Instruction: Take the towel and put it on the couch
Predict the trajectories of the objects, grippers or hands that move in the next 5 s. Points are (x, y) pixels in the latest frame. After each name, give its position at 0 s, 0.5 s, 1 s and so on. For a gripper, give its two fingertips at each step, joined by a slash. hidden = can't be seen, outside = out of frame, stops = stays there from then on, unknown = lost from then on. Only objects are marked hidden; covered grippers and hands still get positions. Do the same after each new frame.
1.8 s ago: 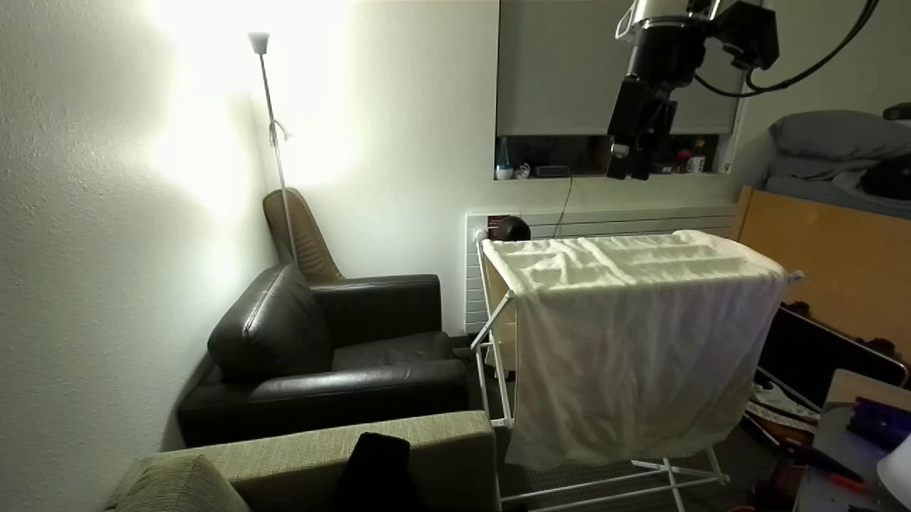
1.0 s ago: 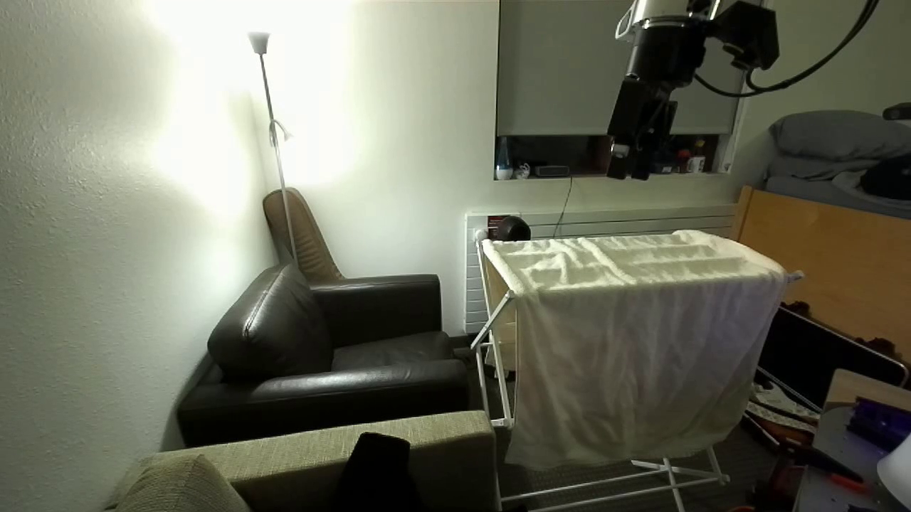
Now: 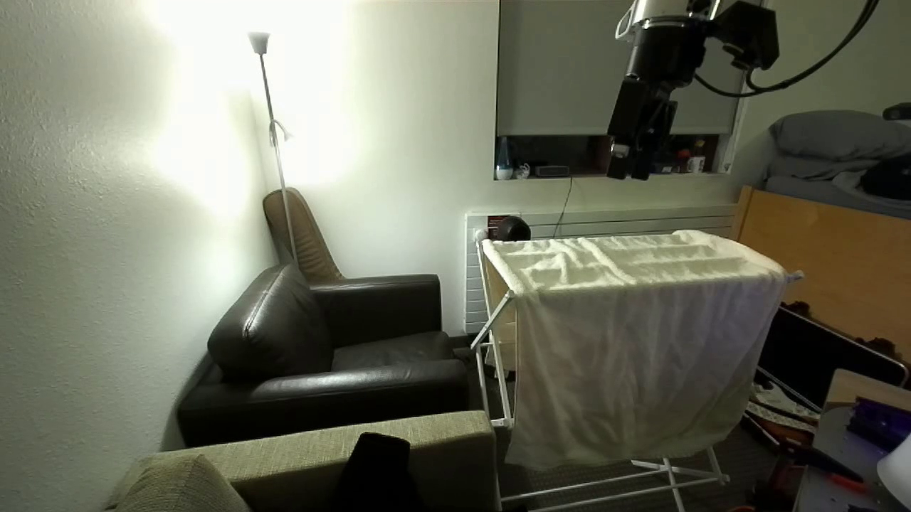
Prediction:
gripper: (639, 179)/(616, 179) (639, 179)/(616, 179) (642, 177)/(617, 177) (668, 165)/(640, 164) (708, 161)/(677, 161) (742, 166)/(710, 169) (754, 173)/(727, 182) (768, 174)/(738, 183) (761, 177)/(730, 184) (756, 179)/(725, 186) (730, 197)/(700, 204)

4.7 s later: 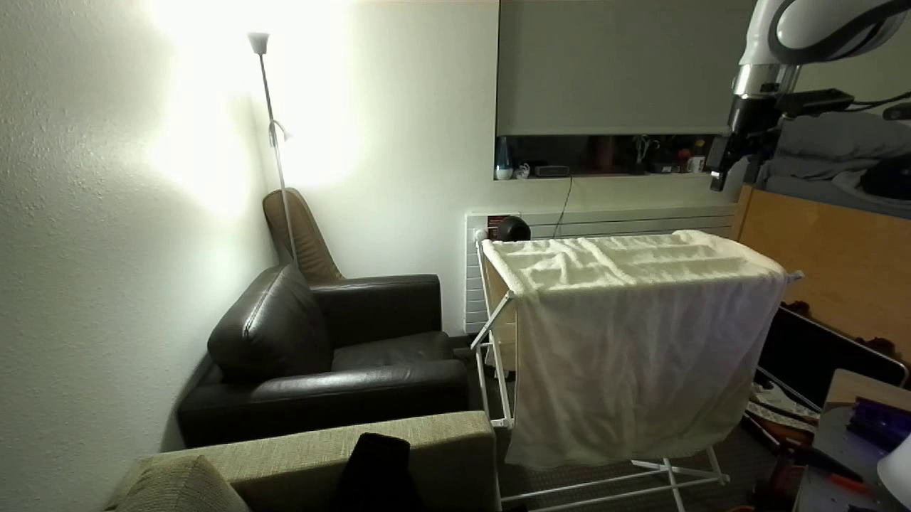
gripper: (748, 183)/(717, 191) (725, 204)/(695, 210) (716, 223)/(686, 228) (710, 236)/(681, 242) (701, 247)/(674, 254) (697, 254)/(670, 261) (691, 267)/(665, 274) (672, 281)/(647, 288) (664, 286)/(648, 292) (657, 291)/(652, 292) (655, 291)/(652, 292)

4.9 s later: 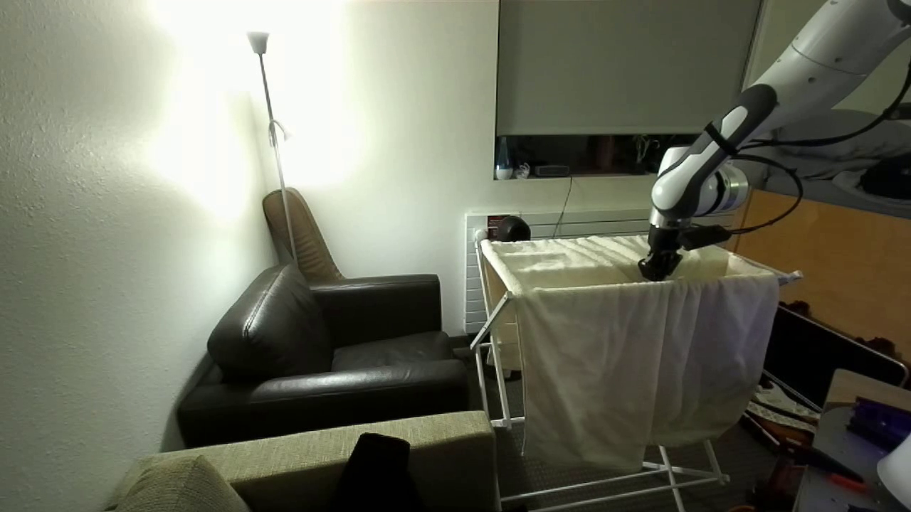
cream towel: (633, 337) (626, 335) (619, 330) (610, 318) (599, 294) (599, 273) (598, 254) (600, 239) (596, 220) (591, 206) (590, 197)
gripper: (655, 292)/(652, 293) (648, 274)/(645, 275) (639, 241)/(636, 242) (626, 216)/(624, 217) (615, 172)/(612, 173) (610, 135)/(607, 135) (613, 112)/(610, 112) (610, 86)/(607, 86) (608, 51)/(605, 51) (611, 35)/(608, 34) (615, 19)/(612, 19)

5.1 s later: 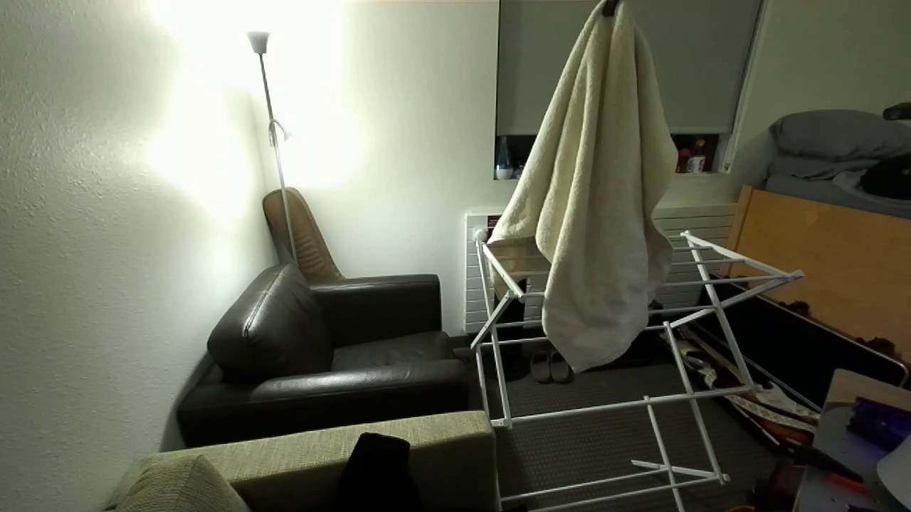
cream towel: (589, 195) (595, 202) (600, 224) (616, 255) (637, 285) (660, 314) (683, 343) (645, 353) (597, 360) (602, 337) (602, 279)
gripper: (612, 17)/(609, 16) (619, 29)/(617, 29) (630, 52)/(628, 51) (653, 87)/(653, 86) (685, 147)/(685, 147) (747, 206)/(749, 206) (783, 229)/(787, 229) (723, 307)/(726, 309) (619, 313)/(620, 315) (616, 215)/(616, 216) (620, 158)/(619, 159)

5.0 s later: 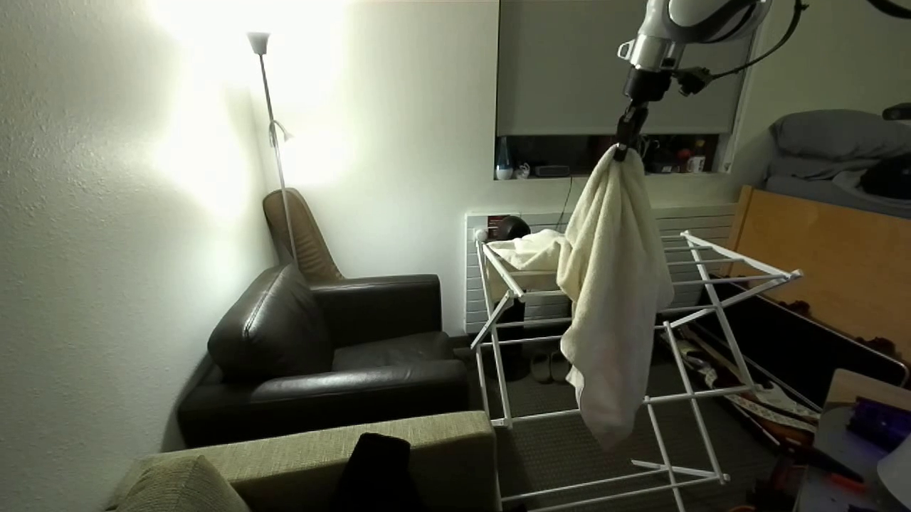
cream towel: (602, 279) (614, 262) (635, 249) (637, 266) (639, 283) stops
gripper: (620, 158)/(619, 159) (636, 129)/(634, 130) (655, 125)/(652, 125) (658, 157)/(655, 157) (651, 187)/(648, 188) (659, 206)/(649, 209) (685, 214)/(663, 220) (704, 206)/(677, 215) (717, 217)/(685, 224) (708, 227)/(672, 232) (713, 243)/(676, 250)

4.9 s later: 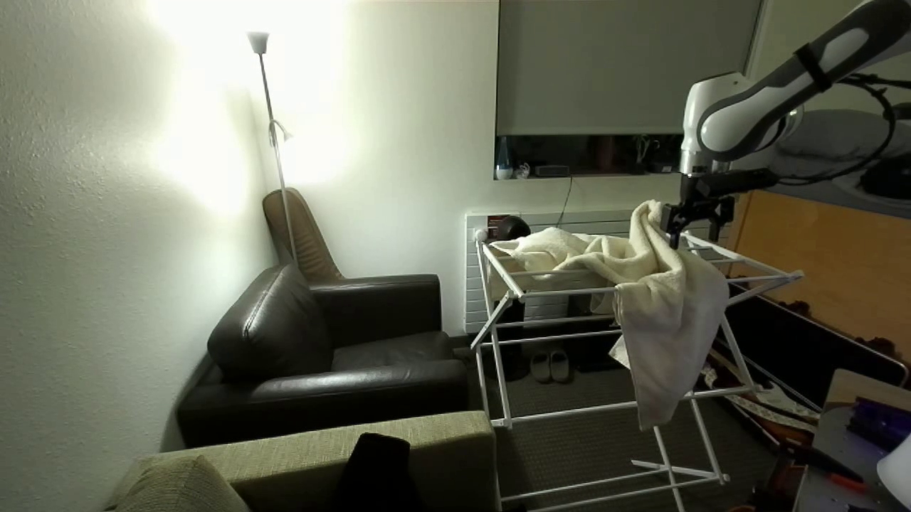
cream towel: (641, 287) (641, 287) (641, 287) (640, 289) (638, 290) (633, 293) (624, 283) (621, 267) (617, 257) (615, 259) (615, 265)
gripper: (712, 241)/(675, 248) (708, 252)/(673, 258) (700, 262)/(670, 270) (695, 271)/(674, 278) (687, 274)/(680, 277) (673, 257)/(670, 258) (650, 204)/(646, 204) (633, 172)/(629, 171) (631, 167)/(627, 167) (621, 183)/(618, 183) (625, 204)/(619, 205)

